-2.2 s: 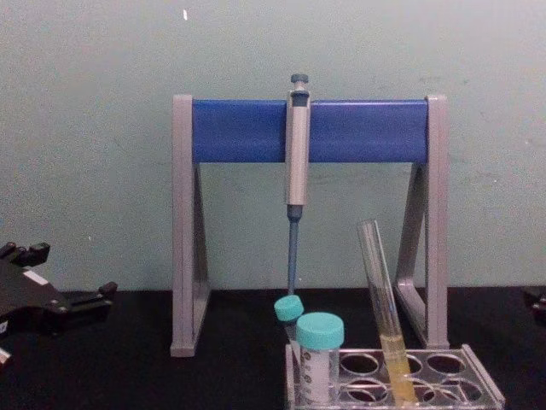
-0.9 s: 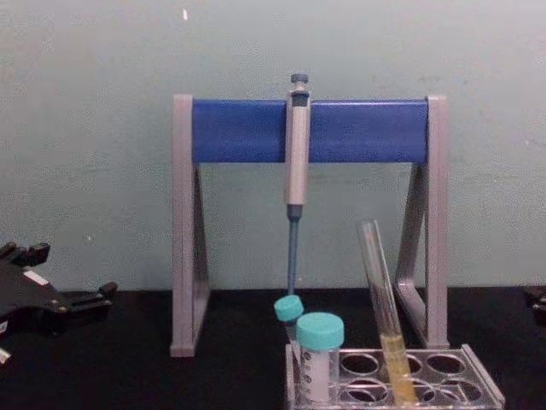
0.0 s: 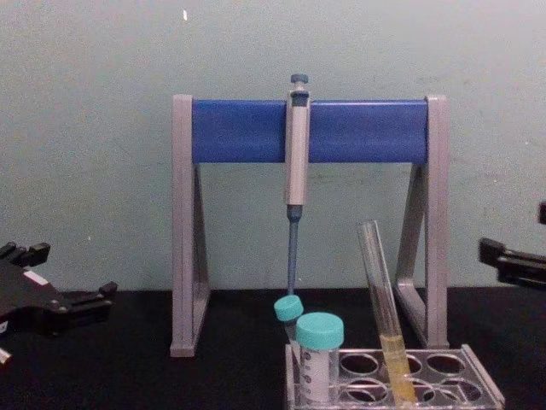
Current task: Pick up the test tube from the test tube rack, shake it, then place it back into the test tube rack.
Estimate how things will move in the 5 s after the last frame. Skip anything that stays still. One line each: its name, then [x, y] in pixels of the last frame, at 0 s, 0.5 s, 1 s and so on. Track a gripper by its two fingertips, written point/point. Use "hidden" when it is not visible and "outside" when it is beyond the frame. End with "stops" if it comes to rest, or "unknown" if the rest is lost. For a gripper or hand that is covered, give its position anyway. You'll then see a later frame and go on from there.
glass test tube with yellow liquid: [386, 318] [386, 318] [386, 318] [386, 318] [386, 318] [388, 317] [389, 317] [398, 283] [432, 190] [446, 149] [435, 162]
robot's right gripper: [489, 249]/outside [402, 256]/[455, 218] [357, 287]/[410, 250] [350, 299]/[402, 264] [351, 297]/[401, 264] [362, 289]/[390, 271] [372, 284]/[384, 276] [378, 258]/[391, 251] [436, 117]/[449, 113] [443, 109]/[457, 106] [424, 115]/[437, 111]

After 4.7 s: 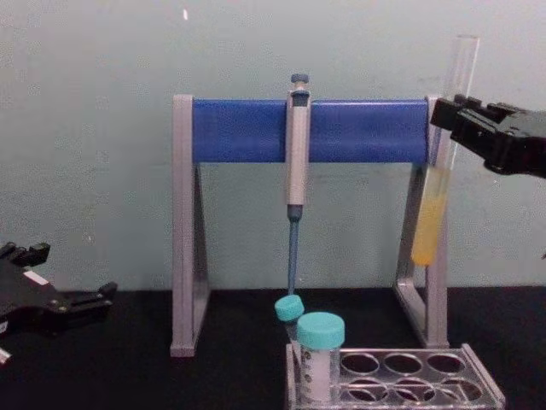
glass test tube with yellow liquid: [444, 150] [428, 169] [434, 169] [440, 169] [435, 172] [462, 214] [497, 208] [469, 203] [441, 199] [489, 207] [477, 181]
robot's right gripper: [440, 110]/[454, 107] [422, 124]/[433, 120] [488, 166]/[497, 157] [489, 136]/[503, 129] [431, 127]/[443, 124] [453, 161]/[460, 157] [486, 169]/[497, 162] [442, 142]/[454, 138] [416, 141]/[424, 138] [491, 165]/[498, 161] [479, 137]/[490, 134]

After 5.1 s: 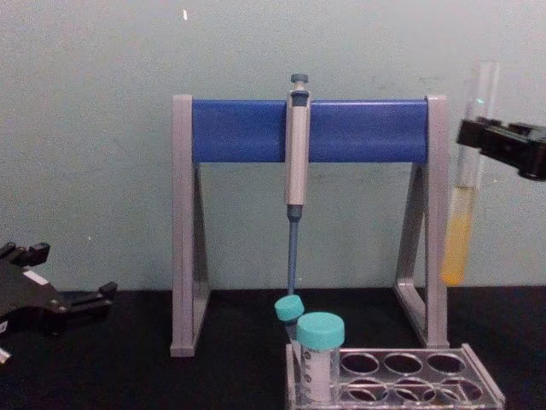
glass test tube with yellow liquid: [470, 173] [425, 183] [415, 213] [412, 237] [406, 258] [400, 277] [398, 291] [397, 304] [397, 315] stops
robot's right gripper: [466, 131]/[477, 128] [412, 131]/[422, 128] [409, 168]/[418, 163] [403, 194]/[412, 188] [394, 214]/[403, 208] [389, 234]/[399, 227] [386, 250]/[396, 242] [384, 268]/[394, 260] [383, 281]/[393, 273] [381, 286]/[391, 278] [381, 286]/[391, 278]

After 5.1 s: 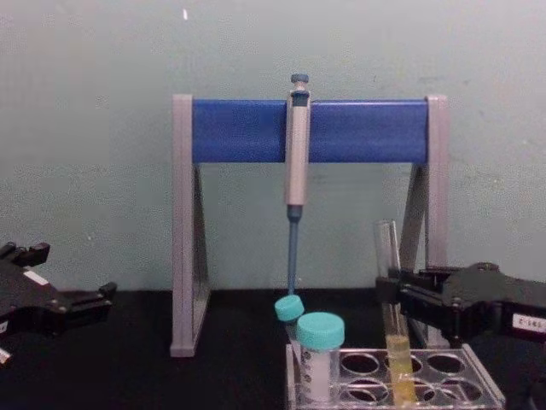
robot's right gripper: [381, 286]/[391, 278] [379, 287]/[392, 276] [367, 295]/[399, 268] [364, 299]/[404, 265] [382, 237]/[425, 210] [479, 191]/[543, 178] [504, 316]/outside stops

